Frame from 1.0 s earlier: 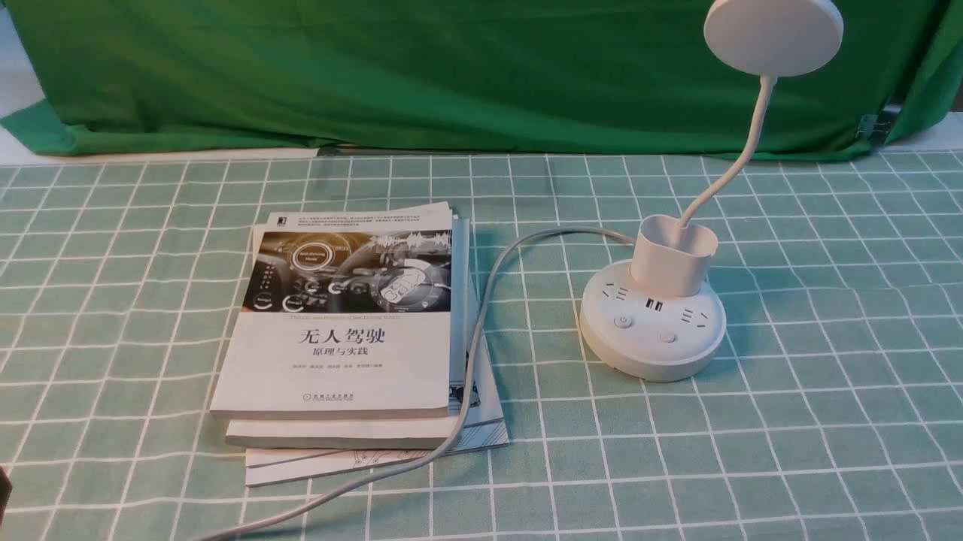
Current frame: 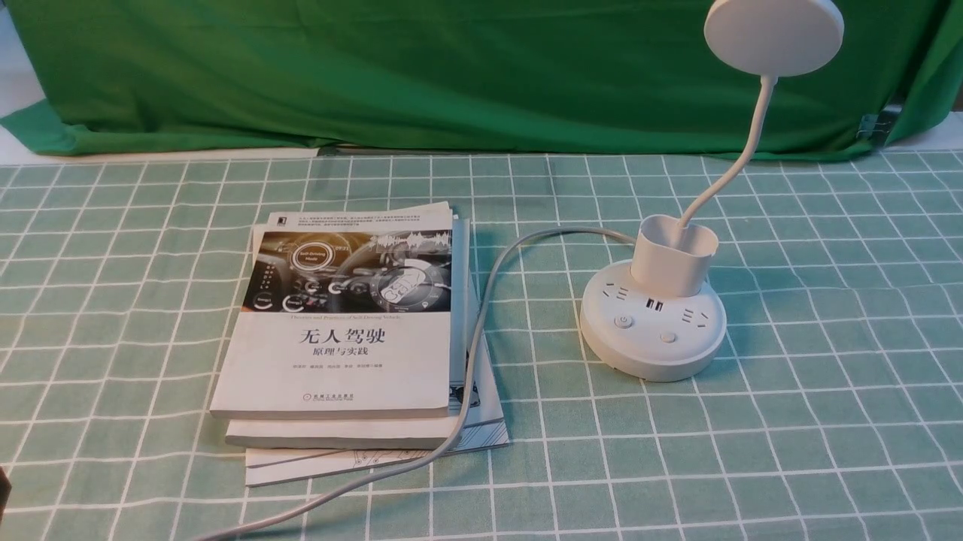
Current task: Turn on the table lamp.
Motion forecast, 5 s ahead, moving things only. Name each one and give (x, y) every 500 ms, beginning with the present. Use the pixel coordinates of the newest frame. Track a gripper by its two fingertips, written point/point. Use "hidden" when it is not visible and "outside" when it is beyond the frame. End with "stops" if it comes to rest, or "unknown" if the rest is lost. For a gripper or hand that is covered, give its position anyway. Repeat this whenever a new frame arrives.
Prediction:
robot's right gripper: outside outside outside outside (904, 291)/(908, 289) (708, 326)/(710, 324) (674, 322)/(677, 321) (668, 331)/(671, 329) stops

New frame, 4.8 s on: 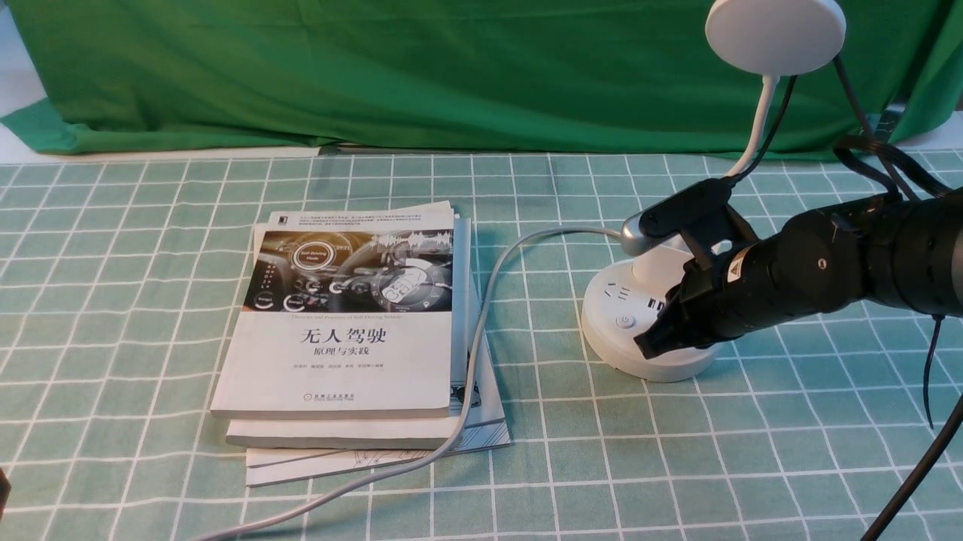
robot's right gripper: (669, 324)/(671, 322) (665, 321)/(667, 319) (673, 319)/(676, 317) (672, 331)/(674, 329) (675, 333)/(678, 331) (806, 228)/(811, 225) outside outside outside outside outside

